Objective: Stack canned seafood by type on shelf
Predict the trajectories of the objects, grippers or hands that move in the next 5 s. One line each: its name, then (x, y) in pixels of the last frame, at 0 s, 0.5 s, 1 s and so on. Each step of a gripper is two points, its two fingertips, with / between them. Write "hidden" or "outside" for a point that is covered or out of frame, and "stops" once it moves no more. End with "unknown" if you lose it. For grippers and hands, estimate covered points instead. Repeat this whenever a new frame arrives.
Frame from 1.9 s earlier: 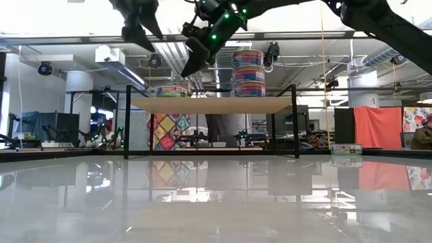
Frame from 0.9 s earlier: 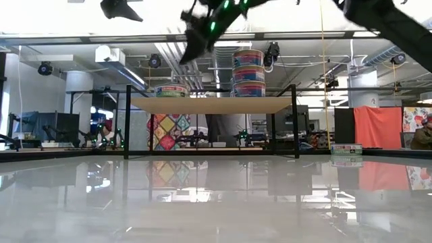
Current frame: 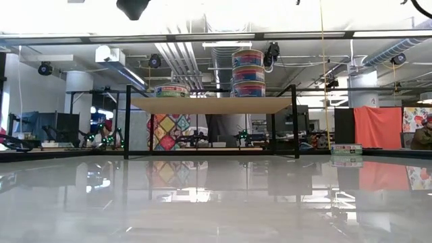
green tuna can: hidden hidden hidden hidden hidden (315, 158) (305, 158) (239, 157) (210, 157) (198, 156) (187, 156)
robot's left gripper: outside outside (170, 27)/outside (178, 46)/(131, 12) (179, 41)/(132, 5) (163, 44)/(115, 4) (128, 63)/(46, 10) (109, 82)/(25, 13) (125, 96)/(74, 59) (127, 122)/(79, 97) (151, 123)/(121, 119)
robot's right gripper: outside (410, 2)/(408, 5) outside outside outside (279, 109)/(279, 109) (364, 155)/(364, 154) (256, 141)/(256, 140) (244, 157)/(245, 157) (226, 154)/(227, 154) (214, 146)/(215, 146)

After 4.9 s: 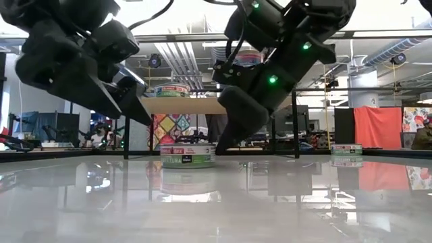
robot's left gripper: (148, 124)/(117, 117) (148, 136)/(124, 133) (148, 157)/(127, 158) (146, 163)/(122, 169) (145, 163)/(126, 168) (143, 167)/(136, 169) (145, 171)/(141, 174) (159, 160)/(141, 169) (175, 158)/(156, 169) (183, 156)/(167, 166) (180, 160)/(161, 170)
robot's right gripper: (219, 150)/(220, 150) (218, 144)/(219, 143) (210, 142)/(218, 142) (212, 145)/(223, 145) (219, 155)/(233, 155) (216, 155)/(235, 154) (217, 155)/(235, 154) (213, 153)/(230, 150) (213, 154)/(227, 148) (210, 152)/(223, 145) (220, 153)/(230, 145)

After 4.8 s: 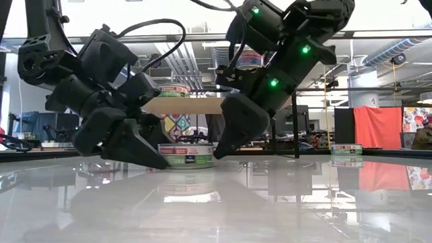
green tuna can: (186, 156) (189, 156) (192, 156) (192, 155) (190, 139) (182, 87) (177, 59) (176, 67) (174, 75) (172, 80) (171, 81)
robot's left gripper: (180, 159)/(163, 169) (186, 159)/(170, 173) (194, 154)/(181, 164) (195, 155)/(184, 160) (193, 153)/(184, 152) (190, 117)/(181, 106) (177, 52)/(176, 42) (166, 65)/(176, 64) (166, 79)/(177, 80) stops
robot's right gripper: (217, 156)/(229, 147) (214, 151)/(224, 142) (215, 152)/(225, 143) (216, 152)/(226, 143) (224, 142)/(234, 135) (230, 99)/(241, 103) (231, 88)/(243, 92) (241, 95)/(253, 98) (243, 99)/(257, 102) stops

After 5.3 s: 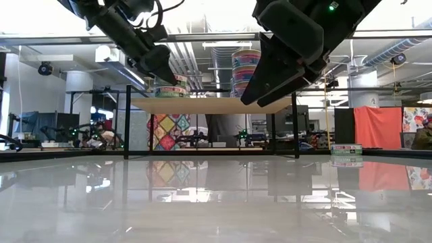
robot's right gripper: (246, 102)/(260, 105) (246, 102)/(260, 105) (213, 64)/(229, 67) (182, 40)/(188, 30) (170, 58)/(171, 56) (170, 75)/(170, 75) (170, 78)/(170, 78) (170, 81)/(170, 80) stops

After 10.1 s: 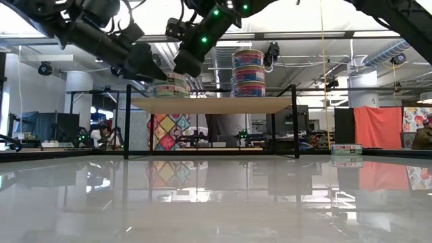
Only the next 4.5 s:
robot's left gripper: (155, 80)/(166, 78) (150, 78)/(159, 79) (150, 62)/(152, 50) (150, 58)/(144, 42) (153, 50)/(142, 29) (169, 61)/(160, 45) (161, 55)/(152, 43) (157, 60)/(147, 46) (159, 64)/(147, 48) (157, 74)/(146, 55)
robot's right gripper: (172, 85)/(172, 85) (173, 85)/(173, 85) (173, 83)/(173, 83) (175, 53)/(175, 53) outside (296, 41)/(296, 41) (341, 91)/(341, 91) (333, 119)/(334, 119) (344, 131)/(344, 131) (347, 142)/(347, 142)

